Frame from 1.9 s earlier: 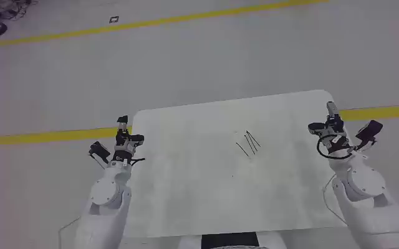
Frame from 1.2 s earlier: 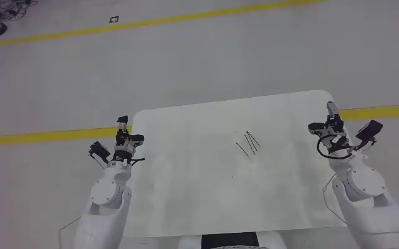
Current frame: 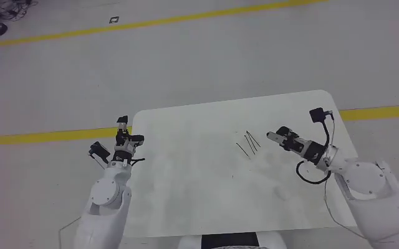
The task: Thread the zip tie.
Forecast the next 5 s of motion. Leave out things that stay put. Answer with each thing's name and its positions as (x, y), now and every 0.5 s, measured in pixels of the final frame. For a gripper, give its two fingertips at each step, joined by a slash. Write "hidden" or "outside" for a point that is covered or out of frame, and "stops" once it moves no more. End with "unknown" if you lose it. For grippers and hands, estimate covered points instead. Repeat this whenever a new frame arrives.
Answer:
right gripper: (268, 134)/(279, 132) (248, 157)/(264, 142) (237, 159)/(254, 141) (231, 157)/(249, 140) (234, 157)/(251, 141) (235, 157)/(252, 141) (236, 151)/(249, 142) (243, 148)/(248, 142) (246, 147)/(250, 144) stops

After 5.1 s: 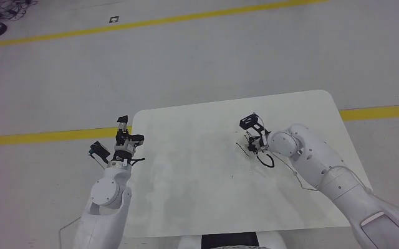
black zip tie: (250, 145) (250, 145) (250, 144) (245, 144) (234, 145) (228, 154) (221, 145) (221, 137) (221, 131) (222, 128) (225, 123)
left gripper: (123, 118)/(142, 138) (123, 118)/(142, 138) (123, 118)/(142, 138) (123, 118)/(142, 138) (123, 118)/(142, 138) (123, 118)/(142, 138) (130, 118)/(148, 139) (157, 123)/(176, 145) (172, 125)/(187, 148) (187, 127)/(199, 146) (192, 127)/(200, 139)
right gripper: (246, 146)/(251, 147) (247, 145)/(250, 146) (248, 144)/(250, 145) (243, 143)/(245, 142) (233, 143)/(234, 141) (226, 150)/(227, 148) (219, 143)/(221, 141) (220, 134)/(222, 133) (221, 128)/(222, 129) (221, 125)/(223, 127) (225, 121)/(226, 123)

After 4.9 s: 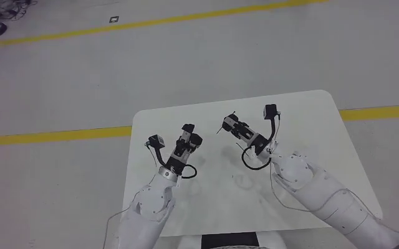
black zip tie: (226, 123) (223, 125) (221, 128) (219, 130) (218, 132) (217, 132) (216, 132) (215, 132) (215, 131) (213, 132) (209, 135)
left gripper: (190, 126)/(198, 139) (202, 130)/(207, 142) (207, 130)/(211, 143) (206, 128)/(212, 143) (207, 127)/(214, 142) (211, 128)/(216, 141) (212, 130)/(216, 140) (212, 133)/(215, 138) (212, 134)/(213, 137) (209, 136)/(211, 139) (205, 139)/(207, 142)
right gripper: (225, 120)/(226, 123) (223, 122)/(223, 125) (221, 125)/(221, 128) (219, 127)/(219, 130) (218, 129)/(218, 131) (218, 129)/(218, 131) (216, 129)/(217, 131) (216, 129)/(217, 131) (216, 126)/(219, 130) (221, 125)/(223, 132) (229, 126)/(227, 136)

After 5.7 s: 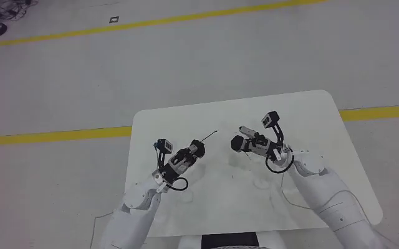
black zip tie: (205, 139) (210, 149) (215, 160) (217, 164) (217, 164) (218, 164) (218, 164) (220, 164) (219, 164) (216, 166) (213, 168)
left gripper: (199, 143)/(201, 146) (204, 153)/(206, 155) (209, 162)/(210, 164) (211, 166)/(212, 168) (211, 166)/(212, 168) (211, 166)/(212, 168) (211, 166)/(212, 168) (211, 165)/(212, 169) (211, 163)/(216, 174) (214, 163)/(219, 176) (216, 163)/(221, 175)
right gripper: (241, 128)/(234, 143) (239, 135)/(232, 150) (237, 143)/(230, 156) (230, 152)/(228, 160) (229, 157)/(230, 161) (230, 158)/(231, 161) (232, 159)/(232, 162) (233, 159)/(234, 162) (232, 160)/(233, 162) (229, 162)/(229, 164) (226, 163)/(226, 165)

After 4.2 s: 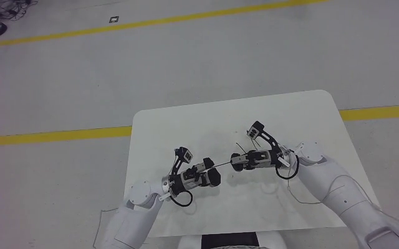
black zip tie: (219, 165) (214, 167) (213, 168) (212, 169) (212, 170) (212, 170) (211, 171) (210, 169) (208, 165) (206, 161) (201, 160)
left gripper: (211, 162)/(218, 176) (216, 163)/(221, 176) (216, 163)/(220, 175) (217, 164)/(220, 174) (217, 165)/(220, 173) (218, 167)/(220, 172) (219, 168)/(221, 172) (218, 166)/(219, 169) (216, 161)/(217, 164) (214, 157)/(215, 160) (208, 155)/(209, 158)
right gripper: (232, 161)/(233, 162) (226, 162)/(227, 164) (226, 164)/(226, 166) (225, 165)/(225, 167) (224, 165)/(225, 168) (224, 165)/(224, 168) (223, 165)/(224, 167) (228, 160)/(227, 165) (239, 149)/(235, 160) (243, 140)/(240, 152) (237, 145)/(244, 148)

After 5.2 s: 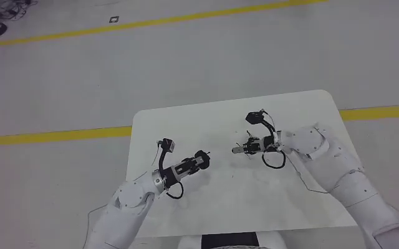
black zip tie: (243, 149) (243, 149) (243, 149) (243, 149) (243, 149) (243, 149) (243, 149) (243, 149) (243, 149) (244, 142) (241, 138)
right gripper: (233, 151)/(245, 148) (239, 156)/(252, 144) (239, 159)/(252, 143) (238, 159)/(252, 141) (240, 153)/(248, 143) (242, 151)/(247, 144) (243, 150)/(246, 145) (243, 150)/(244, 147) (242, 149)/(244, 147) (243, 141)/(244, 139) (240, 136)/(241, 134)

